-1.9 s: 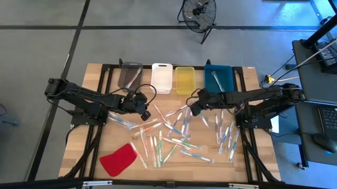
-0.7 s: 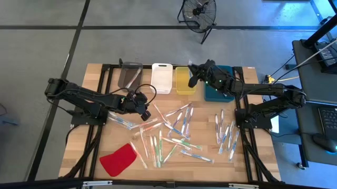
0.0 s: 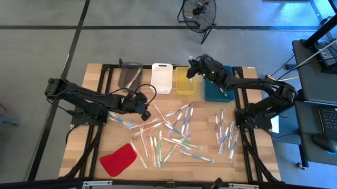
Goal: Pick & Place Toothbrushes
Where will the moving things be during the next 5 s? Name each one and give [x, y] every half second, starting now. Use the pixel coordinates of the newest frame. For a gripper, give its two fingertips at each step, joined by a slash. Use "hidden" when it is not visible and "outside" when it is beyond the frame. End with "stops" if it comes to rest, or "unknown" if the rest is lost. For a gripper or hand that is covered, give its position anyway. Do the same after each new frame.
blue and white wrapped toothbrush: [191, 69] [189, 71] [190, 72] [186, 76] [186, 78] stops
robot's left gripper: [147, 102]/[149, 105] [147, 102]/[149, 105] [147, 102]/[149, 105] [147, 102]/[149, 105] [147, 102]/[149, 105] [147, 102]/[149, 105] [147, 104]/[149, 106] [148, 110]/[149, 114] [147, 112]/[149, 118] [147, 114]/[149, 119] [149, 118]/[151, 123]
robot's right gripper: [189, 60]/[190, 60] [186, 62]/[188, 61] [186, 62]/[187, 62] [182, 68]/[184, 68] [181, 70]/[183, 69] [182, 71]/[183, 70] [182, 71]/[185, 69] [180, 72]/[185, 69] [186, 72]/[190, 69] [191, 80]/[193, 77] [191, 83]/[193, 82]

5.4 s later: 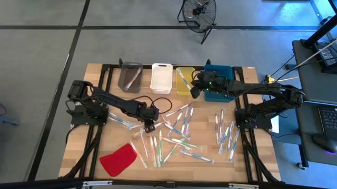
orange wrapped toothbrush: [144, 124] [143, 122] [143, 121] [144, 119] [146, 110] [145, 97] [138, 83] [134, 77] stops
robot's left gripper: [151, 118]/[152, 123] [151, 118]/[152, 122] [151, 119]/[152, 119] [154, 117]/[154, 117] [156, 110]/[156, 110] [150, 89]/[151, 89] [144, 70]/[145, 71] [135, 58]/[135, 58] [137, 63]/[137, 63] [137, 68]/[137, 68] [136, 70]/[137, 70]
robot's right gripper: [191, 82]/[192, 81] [191, 82]/[192, 81] [191, 83]/[192, 81] [192, 84]/[193, 82] [192, 84]/[193, 82] [191, 86]/[192, 84] [189, 91]/[190, 89] [187, 94]/[188, 92] [186, 97]/[187, 96] [186, 101]/[186, 99] [186, 102]/[186, 101]

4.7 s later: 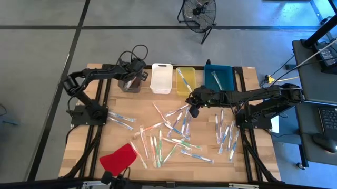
robot's left gripper: [136, 69]/[136, 69] [136, 71]/[137, 71] [136, 71]/[138, 72] [136, 69]/[140, 71] [133, 66]/[138, 68] [142, 78]/[145, 81] [150, 96]/[152, 100] [150, 106]/[153, 110] stops
robot's right gripper: [186, 101]/[187, 99] [185, 105]/[186, 104] [187, 110]/[187, 109] [190, 110]/[190, 110] [189, 111]/[190, 110] [191, 122]/[191, 121] [193, 122]/[192, 118] [191, 125]/[188, 119] [190, 128]/[187, 123] [190, 128]/[187, 124] [189, 125]/[188, 124]

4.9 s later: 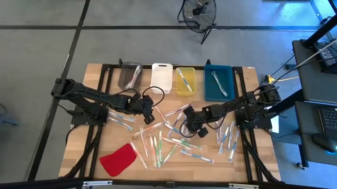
purple wrapped toothbrush: [189, 121] [190, 120] [191, 119] [193, 118] [192, 114] [186, 110] [183, 104] [182, 100] [180, 99] stops
robot's left gripper: [151, 106]/[153, 110] [150, 106]/[153, 110] [151, 108]/[153, 112] [150, 106]/[153, 113] [156, 104]/[159, 111] [163, 102]/[166, 109] [171, 101]/[173, 108] [178, 97]/[180, 104] [182, 94]/[183, 102] [182, 94]/[182, 96] [182, 96]/[182, 96]
robot's right gripper: [189, 126]/[187, 123] [189, 125]/[189, 125] [192, 124]/[192, 124] [193, 122]/[193, 122] [192, 114]/[192, 114] [185, 109]/[185, 109] [180, 102]/[180, 102] [179, 98]/[179, 98] [177, 96]/[177, 96] stops

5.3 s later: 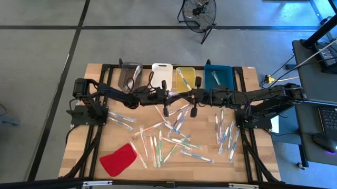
purple wrapped toothbrush: [180, 97] [180, 97] [179, 97] [179, 97] [177, 93] [173, 85] [166, 72] [162, 65] [162, 67] [162, 69] [162, 72]
robot's left gripper: [182, 97]/[182, 97] [182, 95]/[182, 99] [182, 94]/[183, 99] [182, 97]/[182, 97] [182, 95]/[182, 95] [177, 86]/[177, 86] [167, 72]/[168, 73] [163, 59]/[163, 60] [163, 65]/[163, 65] [165, 72]/[165, 72] [163, 74]/[164, 75]
robot's right gripper: [178, 94]/[178, 94] [178, 94]/[178, 94] [176, 95]/[176, 95] [176, 95]/[176, 94] [177, 94]/[178, 90] [184, 100]/[186, 91] [188, 109]/[189, 102] [189, 110]/[190, 105] stops

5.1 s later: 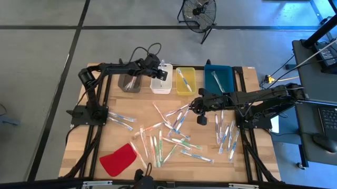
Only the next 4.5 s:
purple wrapped toothbrush: [162, 73] [162, 74] [162, 77] stops
robot's left gripper: [163, 75]/[163, 75] [162, 75]/[163, 76] [161, 75]/[164, 75] [164, 71]/[167, 73] [170, 81]/[172, 83] [172, 96]/[172, 98] [170, 107]/[171, 109] [170, 114]/[171, 116] [170, 114]/[171, 116] [168, 115]/[168, 116]
robot's right gripper: [189, 109]/[189, 107] [189, 109]/[189, 107] [190, 110]/[191, 108] [196, 115]/[197, 114] [203, 119]/[204, 117] [208, 122]/[211, 118] [212, 124]/[216, 120] [215, 124]/[219, 122] [215, 123]/[219, 122] [215, 121]/[216, 121]

